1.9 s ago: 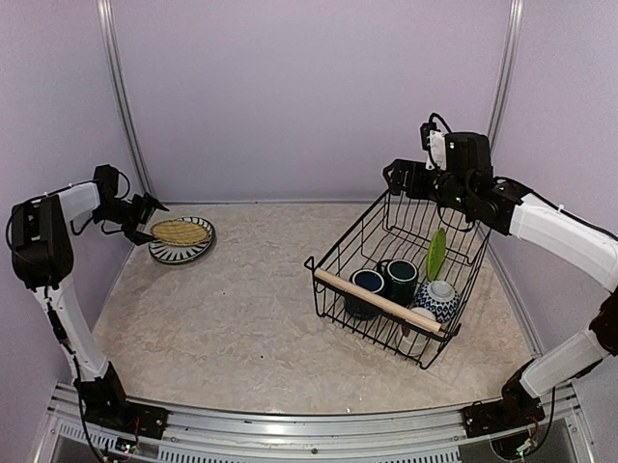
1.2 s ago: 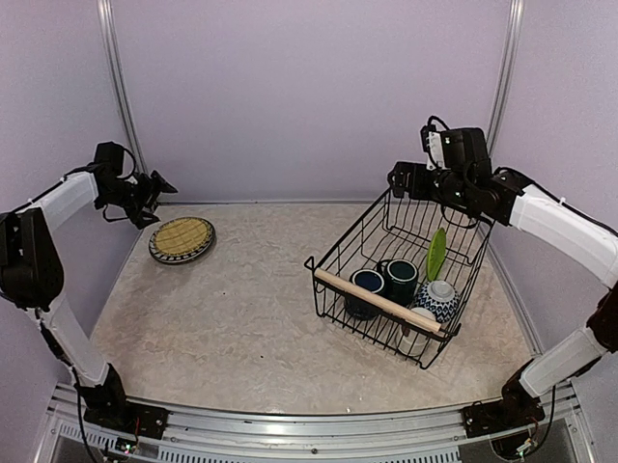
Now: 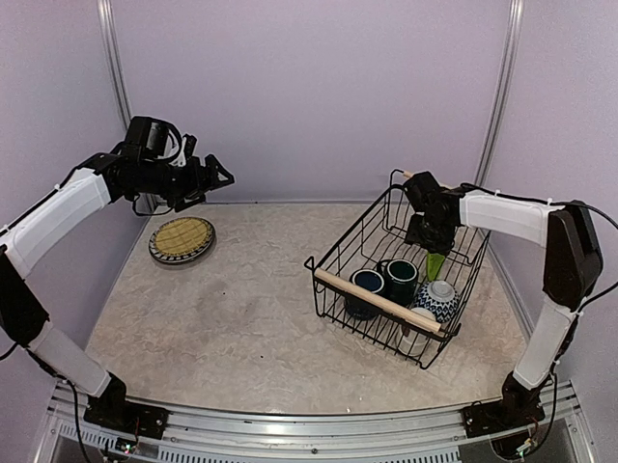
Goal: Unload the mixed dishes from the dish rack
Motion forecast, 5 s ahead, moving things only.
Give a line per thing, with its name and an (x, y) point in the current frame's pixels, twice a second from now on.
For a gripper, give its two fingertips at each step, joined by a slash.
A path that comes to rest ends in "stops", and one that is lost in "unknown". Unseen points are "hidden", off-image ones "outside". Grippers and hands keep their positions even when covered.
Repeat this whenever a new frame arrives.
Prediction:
lime green plate: (436, 255) (436, 255) (436, 256) (435, 255) (430, 223) (402, 182) (341, 191) (301, 215) (295, 217) (297, 222) (268, 211)
dark blue mug: (364, 294) (364, 294) (364, 294) (363, 295) (360, 306) stops
robot's left gripper: (205, 197)/(232, 180) (205, 200)/(233, 184) (206, 202)/(234, 187) (206, 204)/(234, 188) (207, 204)/(235, 188) (225, 206)/(248, 190) (252, 202)/(263, 180) (262, 210)/(272, 187) (265, 223)/(275, 208) (276, 225)/(279, 220) (274, 221)/(274, 220)
robot's right gripper: (416, 239)/(439, 247) (424, 246)/(435, 251) (428, 249)/(430, 249) (428, 246)/(429, 246) (435, 194)/(437, 194) (399, 187)/(400, 187) (343, 203)/(344, 201) (302, 239)/(303, 236) (298, 235)/(298, 232) (299, 241)/(300, 238) (299, 254)/(311, 208)

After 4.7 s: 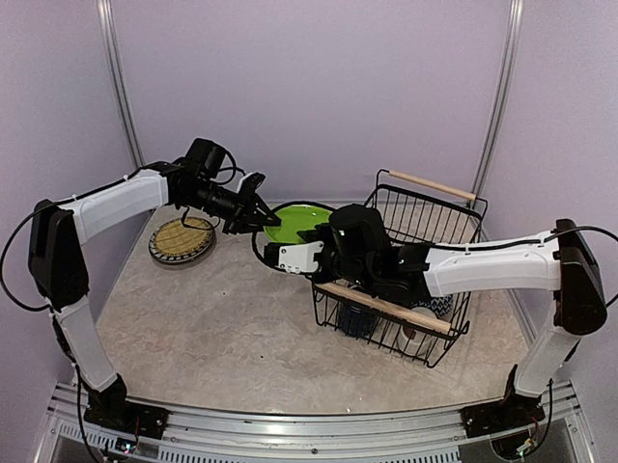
lime green plate: (298, 224) (246, 201) (199, 192) (179, 217) (181, 228) (181, 232) stops
robot's left gripper: (277, 227)/(280, 224) (241, 199)/(242, 198) (171, 199)/(172, 198) (163, 226)/(163, 225) (164, 235)/(164, 234) (164, 237)/(167, 232) (159, 244)/(170, 229) (157, 248)/(172, 228) (154, 247)/(173, 222) (150, 222)/(173, 196) (154, 210)/(177, 185)
robot's right gripper: (299, 247)/(300, 234) (303, 244)/(322, 198) (341, 218)/(375, 188) (355, 205)/(394, 185) (360, 209)/(397, 193) (361, 213)/(398, 197) (361, 213)/(398, 197) (362, 213)/(398, 198) (365, 212)/(402, 199) (372, 220)/(408, 211) (376, 240)/(411, 233)

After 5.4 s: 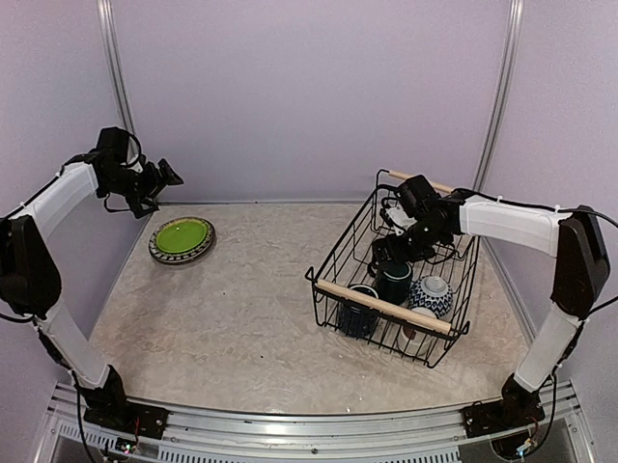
dark green mug: (392, 280) (392, 280) (392, 280) (392, 280) (390, 252) (382, 220) (350, 197) (302, 195) (281, 197) (275, 193) (270, 194)
robot's left gripper: (158, 207)/(182, 182) (160, 207)/(184, 182) (166, 207)/(190, 183) (168, 207)/(192, 183) (179, 207)/(205, 185) (228, 207)/(246, 185) (280, 221)/(287, 203) (278, 213)/(279, 196) (267, 200)/(266, 190) (264, 191)/(263, 188) (262, 190)/(261, 188)
robot's right gripper: (374, 265)/(406, 256) (375, 274)/(407, 265) (376, 278)/(405, 269) (377, 276)/(404, 268) (377, 243)/(406, 238) (382, 206)/(406, 212) (347, 182)/(360, 190) (301, 181)/(309, 188) (283, 188)/(288, 198) (279, 179)/(281, 189) (280, 181)/(282, 191)

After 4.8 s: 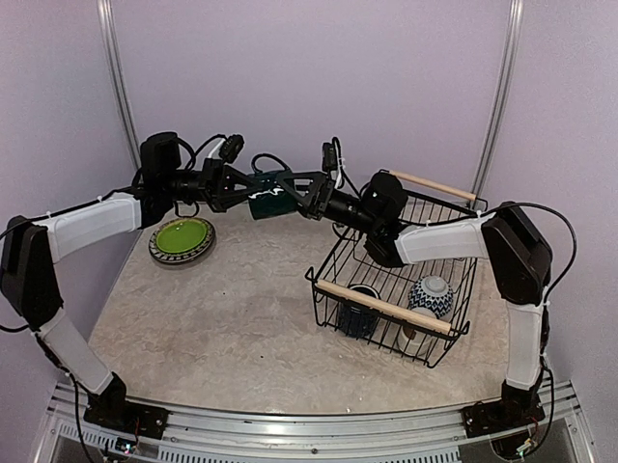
dark green mug: (273, 192) (263, 197) (243, 214) (219, 242) (217, 255) stops
robot's left gripper: (262, 189)/(262, 188) (257, 189)/(257, 188) (241, 200)/(242, 198) (228, 248)/(230, 247) (229, 256)/(231, 255) (226, 255)/(238, 254) (218, 239)/(241, 235) (221, 222)/(245, 216) (224, 223)/(248, 217) stops
robot's right gripper: (277, 180)/(279, 190) (300, 180)/(304, 192) (319, 181)/(341, 189) (353, 196)/(389, 198) (370, 203)/(408, 202) (371, 210)/(409, 205) (376, 236)/(413, 228) (337, 272)/(369, 265) (340, 296)/(371, 284) (342, 304)/(371, 290) (347, 301)/(375, 288)

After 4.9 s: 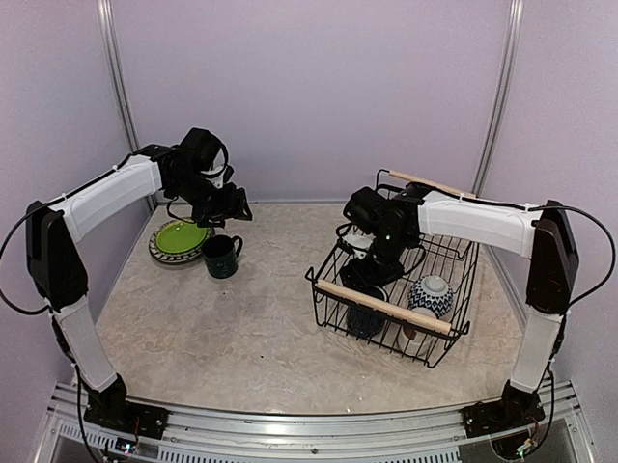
dark blue mug: (367, 312) (370, 312) (371, 314) (371, 306) (376, 285) (372, 235) (324, 196) (308, 196) (293, 196) (280, 198) (267, 211)
robot's left gripper: (226, 224)/(251, 218) (226, 225)/(251, 219) (228, 226)/(254, 221) (229, 226)/(254, 221) (229, 227)/(256, 221) (243, 214)/(268, 201) (270, 206)/(270, 186) (277, 205)/(273, 189) (277, 199)/(275, 194) (276, 197)/(275, 195) (279, 205)/(280, 203)
robot's right gripper: (347, 300)/(374, 288) (350, 310)/(383, 295) (353, 319)/(383, 304) (354, 317)/(384, 302) (357, 290)/(388, 279) (369, 229)/(399, 228) (312, 193)/(332, 194) (287, 188)/(302, 189) (281, 188)/(293, 190) (284, 189)/(296, 193) (314, 184)/(331, 187)

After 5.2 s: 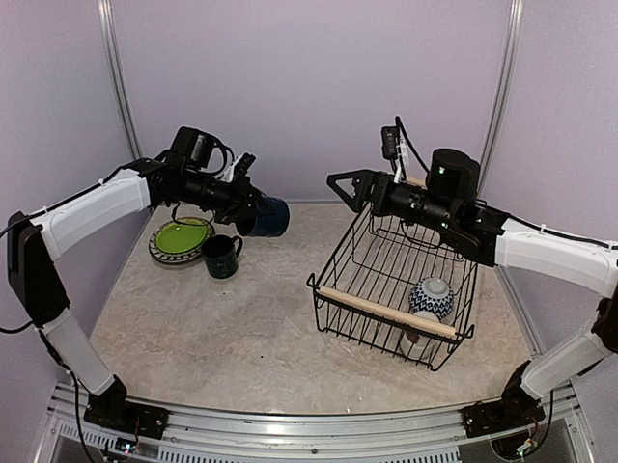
dark blue mug: (263, 216) (259, 260) (252, 268) (254, 273) stops
white and brown cup: (420, 335) (420, 335) (420, 335) (420, 335) (420, 335) (420, 335) (420, 335) (420, 336) (421, 326) (416, 274) (407, 220)
robot's left gripper: (271, 212)/(272, 211) (271, 264)/(273, 264) (262, 275)/(265, 275) (260, 274)/(269, 275) (255, 267)/(274, 270) (251, 253)/(277, 253) (243, 234)/(272, 230) (244, 232)/(275, 228) (243, 232)/(274, 227) (241, 232)/(272, 227) (246, 229)/(274, 221)
robot's right gripper: (329, 180)/(353, 182) (342, 181)/(371, 183) (344, 188)/(373, 188) (346, 199)/(378, 199) (356, 219)/(392, 216) (392, 287)/(432, 280) (396, 322)/(434, 315) (405, 336)/(438, 328) (409, 334)/(435, 328) (394, 278)/(420, 276) (401, 207)/(421, 210)

